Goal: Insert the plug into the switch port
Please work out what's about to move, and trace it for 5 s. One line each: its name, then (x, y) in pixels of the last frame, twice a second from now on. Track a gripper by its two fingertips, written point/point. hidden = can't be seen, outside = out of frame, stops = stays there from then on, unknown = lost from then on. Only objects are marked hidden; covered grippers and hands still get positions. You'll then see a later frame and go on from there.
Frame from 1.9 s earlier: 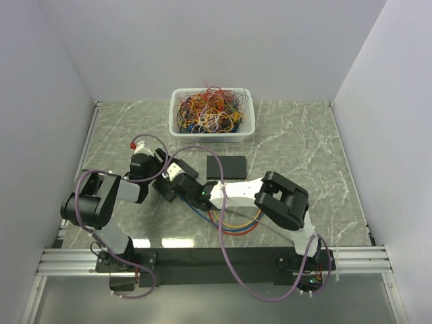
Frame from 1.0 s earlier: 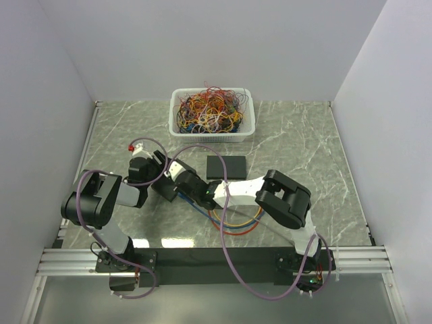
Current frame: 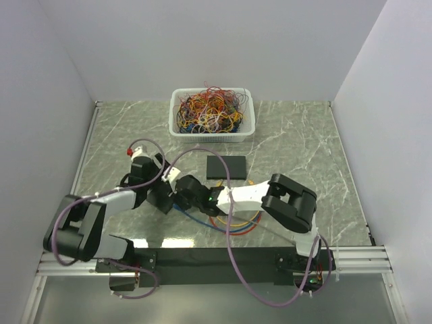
yellow ethernet cable: (236, 209) (236, 209) (236, 209) (236, 209) (236, 209) (240, 203) (242, 198) (238, 198) (236, 198) (234, 195) (232, 193)
robot's left gripper: (161, 178)/(176, 169) (152, 183)/(168, 172) (146, 172)/(162, 162) (144, 175)/(161, 167) (145, 174)/(161, 166) (145, 174)/(160, 166) (147, 173)/(162, 165) (172, 167)/(184, 163) (194, 175)/(203, 172) (200, 175)/(207, 173) (205, 172)/(206, 172)
robot's right gripper: (175, 200)/(181, 193) (168, 185)/(178, 176) (217, 168)/(224, 167) (220, 183)/(227, 183) (217, 184)/(221, 184) (217, 184)/(220, 184) (222, 186)/(222, 186) (208, 184)/(209, 184) (205, 182)/(205, 182) stops

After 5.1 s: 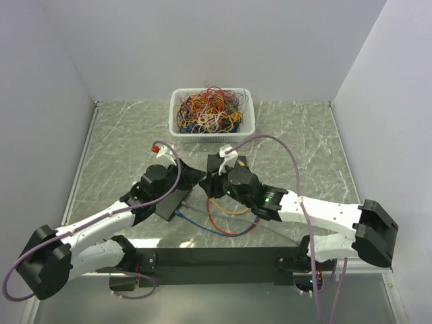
yellow ethernet cable: (232, 193) (226, 193) (232, 195) (233, 196) (232, 196) (232, 197) (232, 200) (237, 200) (240, 204) (236, 204) (235, 203)
robot's left gripper: (203, 173)/(205, 172) (200, 170)/(202, 171) (201, 172)/(202, 173) (201, 172)/(202, 173) (202, 172)/(202, 173) (202, 172)/(202, 173) (202, 172)/(203, 174) (190, 169)/(201, 171) (159, 170)/(173, 164) (157, 173)/(168, 166) (165, 173)/(174, 168)
robot's right gripper: (200, 182)/(207, 178) (210, 169)/(215, 165) (203, 186)/(204, 181) (201, 187)/(203, 183) (200, 187)/(201, 184) (200, 186)/(200, 184) (200, 186)/(200, 185) (205, 183)/(206, 183) (203, 190)/(204, 189) (198, 195)/(199, 194) (198, 199)/(199, 198)

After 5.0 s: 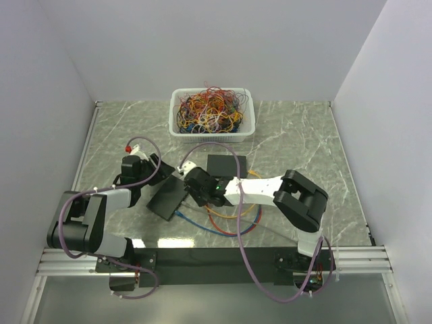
robot's left gripper: (165, 173)/(174, 168) (167, 176)/(175, 172) (168, 176)/(176, 172) (170, 174)/(178, 171) (170, 174)/(178, 171) (171, 175)/(179, 171) (171, 175)/(179, 171) (171, 175)/(179, 171) (171, 176)/(178, 172) (172, 176)/(180, 173) (174, 177)/(182, 174)

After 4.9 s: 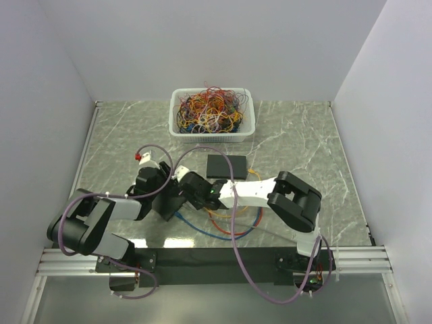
black network switch: (169, 198) (176, 202) (178, 204) (177, 203) (176, 205) (170, 205) (164, 204) (160, 198) (157, 194) stops
yellow ethernet cable: (231, 202) (232, 203) (233, 203) (233, 204) (231, 204) (227, 202) (223, 201) (221, 199) stops
blue ethernet cable: (226, 224) (230, 225) (231, 225) (229, 227) (229, 225) (224, 224) (217, 221) (212, 219) stops
grey ethernet cable: (242, 223) (249, 224) (251, 225) (248, 226) (248, 224) (243, 223) (236, 221) (231, 219) (229, 219) stops
robot's left gripper: (173, 176)/(181, 173) (175, 181)/(183, 178) (177, 182)/(185, 179) (191, 184)/(198, 182) (187, 185)/(195, 182) (178, 184)/(188, 180) (169, 182)/(184, 174) (165, 184)/(168, 182) (150, 178)/(159, 171) (149, 181)/(157, 173) (152, 178)/(160, 171)
robot's right gripper: (195, 199)/(196, 198) (199, 201)/(199, 201) (200, 203)/(201, 202) (197, 202)/(198, 202) (197, 202)/(197, 201) (188, 199)/(188, 198) (183, 197)/(184, 196) (182, 193)/(182, 193) stops

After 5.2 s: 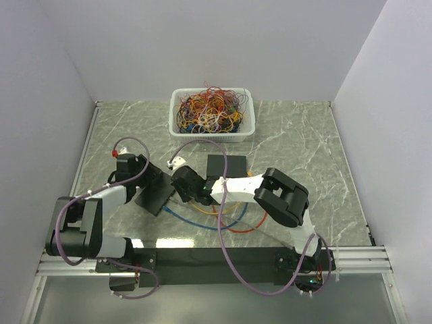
black network switch: (156, 193) (154, 180) (143, 158) (130, 152) stops
black network switch: (227, 167) (227, 167) (227, 167) (227, 167) (227, 167) (227, 167) (227, 167) (226, 166) (217, 169) (195, 180) (194, 180)
yellow ethernet cable: (218, 201) (212, 200) (183, 196) (163, 189) (161, 187) (161, 186) (162, 186) (167, 185) (165, 187) (154, 192) (149, 190)
blue ethernet cable: (210, 217) (201, 213) (169, 204) (150, 200) (148, 199) (148, 199) (148, 199) (148, 199) (146, 201) (141, 205) (141, 205)
grey ethernet cable: (227, 220) (219, 219) (170, 225) (147, 222) stops
robot's left gripper: (152, 177)/(160, 170) (141, 167)/(156, 154) (130, 164)/(146, 149) (131, 168)/(147, 153) (129, 169)/(145, 155) (153, 169)/(168, 159) (191, 170)/(206, 163) (205, 172)/(220, 167) (198, 183)/(213, 178) (175, 196)/(193, 189) (153, 182)/(172, 172)
robot's right gripper: (181, 192)/(182, 192) (177, 185)/(177, 185) (157, 171)/(158, 171) (128, 151)/(137, 158) (160, 150)/(171, 153) (207, 160)/(221, 163) (241, 160)/(256, 164) (239, 165)/(244, 167) (231, 163)/(232, 164) (209, 169)/(213, 169) (217, 167)/(229, 166)

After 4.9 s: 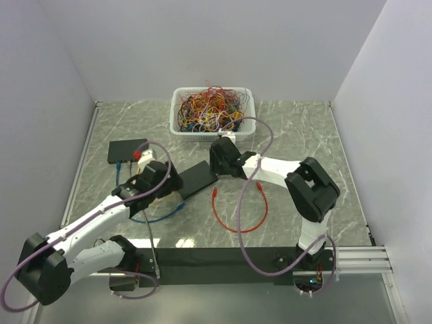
red ethernet cable: (240, 215) (240, 215) (240, 215) (232, 213) (217, 203) (200, 218) (195, 227) (199, 232) (199, 234) (193, 234) (202, 219)
robot's left gripper: (161, 189)/(181, 180) (145, 178)/(165, 166) (156, 164)/(174, 154) (157, 163)/(175, 153) (161, 162)/(178, 153) (180, 164)/(191, 162) (187, 167)/(195, 169) (186, 166)/(191, 171) (190, 170)/(195, 174) (198, 174)/(199, 175) (193, 157)/(193, 157)
robot's right gripper: (212, 169)/(224, 169) (247, 177)/(258, 178) (252, 185)/(262, 187) (256, 187)/(257, 187) (241, 178)/(242, 178) (206, 180)/(206, 179) (199, 185)/(199, 185) (200, 186)/(200, 186) (199, 185)/(199, 185) (198, 184)/(197, 184) (192, 171)/(194, 167)

